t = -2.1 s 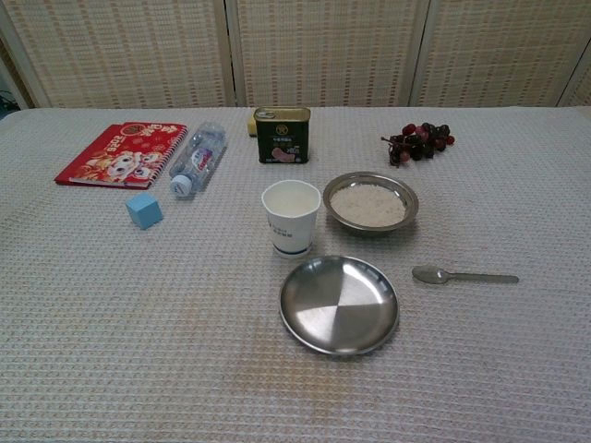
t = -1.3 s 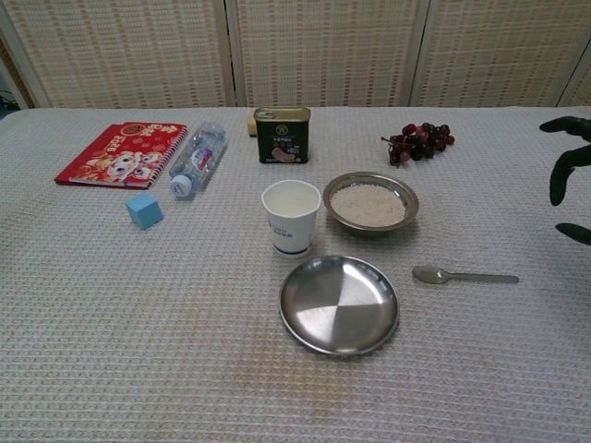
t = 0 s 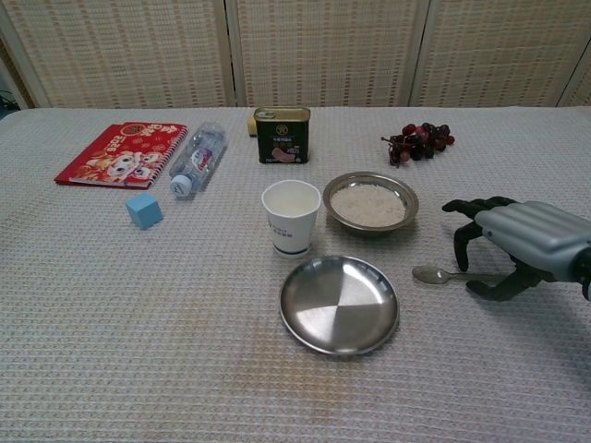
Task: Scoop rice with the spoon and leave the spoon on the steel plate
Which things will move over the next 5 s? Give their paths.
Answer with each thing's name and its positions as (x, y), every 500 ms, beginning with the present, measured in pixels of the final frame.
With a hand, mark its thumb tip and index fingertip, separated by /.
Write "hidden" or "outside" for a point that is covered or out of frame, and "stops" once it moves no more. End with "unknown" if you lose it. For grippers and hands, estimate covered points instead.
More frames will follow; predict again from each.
metal spoon: (464, 276) (466, 279) (467, 277) (467, 268) (469, 267) (471, 249) (476, 192) (440, 174) (411, 183) (405, 194) (407, 196)
five-fingered robot hand: (467, 284)/(464, 269) (466, 286)/(466, 274) (466, 283)/(466, 272) (467, 273)/(468, 263) (470, 273)/(471, 263) (474, 255)/(475, 244) (479, 198)/(480, 187) (447, 177)/(444, 166) (421, 183)/(416, 173) (409, 197)/(405, 187) (406, 200)/(404, 191)

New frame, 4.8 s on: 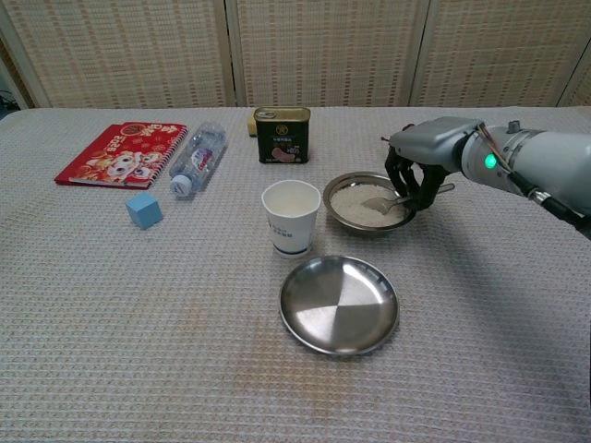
metal spoon: (406, 198) (407, 192) (404, 181) (353, 162) (329, 176) (329, 171) (318, 164) (319, 159) (336, 170) (374, 226) (348, 278)
five-fingered robot hand: (405, 203)/(403, 194) (406, 195)/(407, 187) (403, 184)/(404, 176) (352, 165)/(354, 157) (328, 180)/(328, 171) (331, 176)/(328, 166) (324, 166)/(317, 156) (326, 160)/(320, 149) (342, 174)/(339, 162) (375, 232)/(371, 218) (356, 277)/(338, 253)

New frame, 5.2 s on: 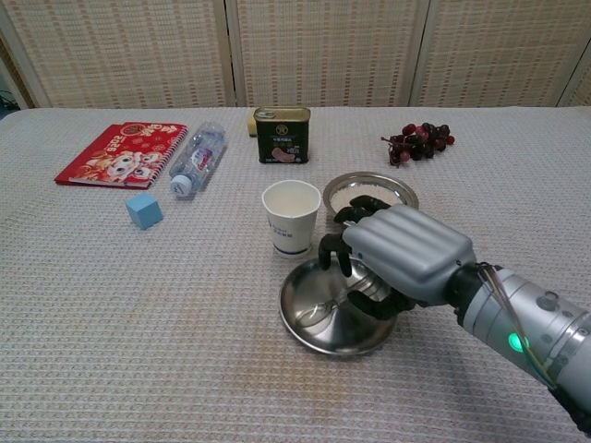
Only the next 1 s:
five-fingered robot hand: (349, 294)/(325, 268) (390, 260)/(367, 206) outside

